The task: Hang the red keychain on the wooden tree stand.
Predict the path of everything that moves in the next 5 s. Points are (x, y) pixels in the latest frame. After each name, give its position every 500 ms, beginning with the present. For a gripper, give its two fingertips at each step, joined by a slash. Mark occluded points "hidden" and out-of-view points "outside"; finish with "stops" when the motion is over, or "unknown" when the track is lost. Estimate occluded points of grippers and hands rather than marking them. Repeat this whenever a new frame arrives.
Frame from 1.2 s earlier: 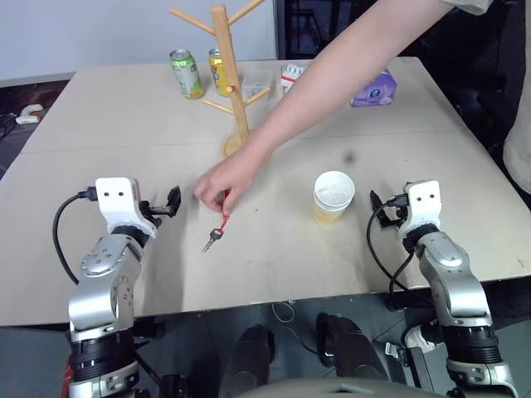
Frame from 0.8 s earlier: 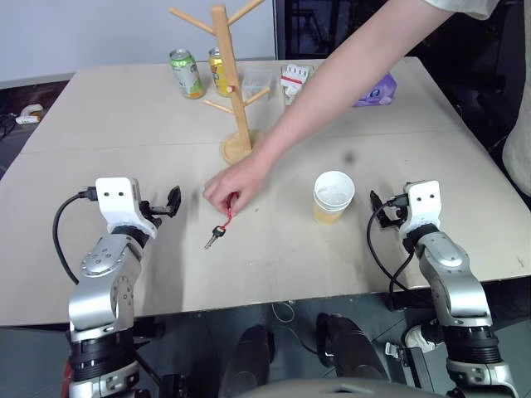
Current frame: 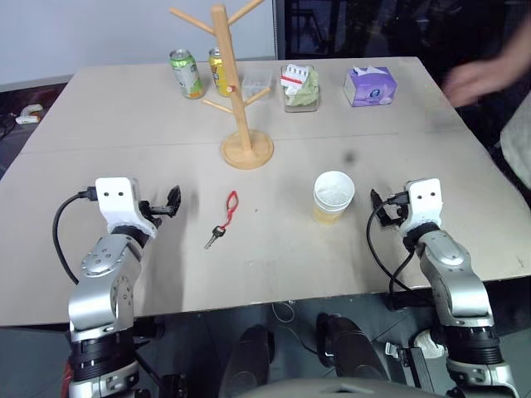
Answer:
white and yellow paper cup: (333, 197) (333, 197) (333, 197) (333, 197) (333, 197) (337, 197) (355, 175) (381, 143) (385, 141) (388, 140) (397, 142)
left gripper: (130, 185)/(178, 187) (130, 185)/(178, 186) (143, 183)/(185, 185) (229, 167)/(248, 199) (258, 161)/(273, 200) (264, 156)/(281, 195) (269, 146)/(287, 184) (273, 137)/(292, 175) (262, 136)/(283, 171) (225, 159)/(257, 181) (188, 216)/(234, 218)
right gripper: (372, 189)/(409, 182) (372, 189)/(409, 182) (373, 189)/(410, 178) (355, 213)/(365, 173) (342, 236)/(336, 192) (339, 227)/(339, 201) (353, 195)/(357, 182) (377, 166)/(380, 147) (381, 154)/(381, 119) (353, 153)/(355, 109) (298, 209)/(304, 167)

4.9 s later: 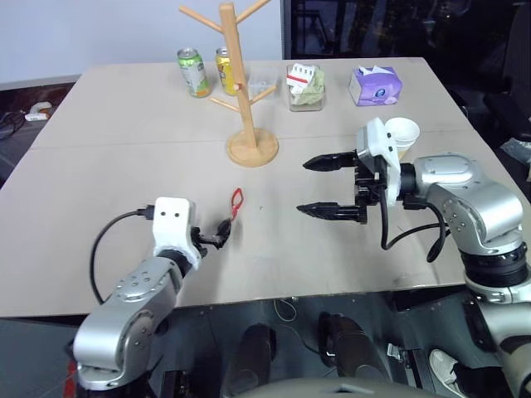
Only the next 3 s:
red keychain with key: (229, 216) (227, 217) (226, 213) (217, 172) (213, 99) (227, 103) (240, 104)
left gripper: (184, 216)/(230, 219) (204, 216)/(250, 216) (221, 212)/(233, 210) (215, 171)/(220, 172) (208, 102)/(213, 105) (215, 107)/(223, 113) (211, 112)/(231, 125)
right gripper: (296, 207)/(303, 165) (307, 218)/(311, 176) (306, 214)/(312, 173) (293, 189)/(307, 147) (275, 146)/(300, 103) (283, 141)/(310, 101) (288, 140)/(316, 103)

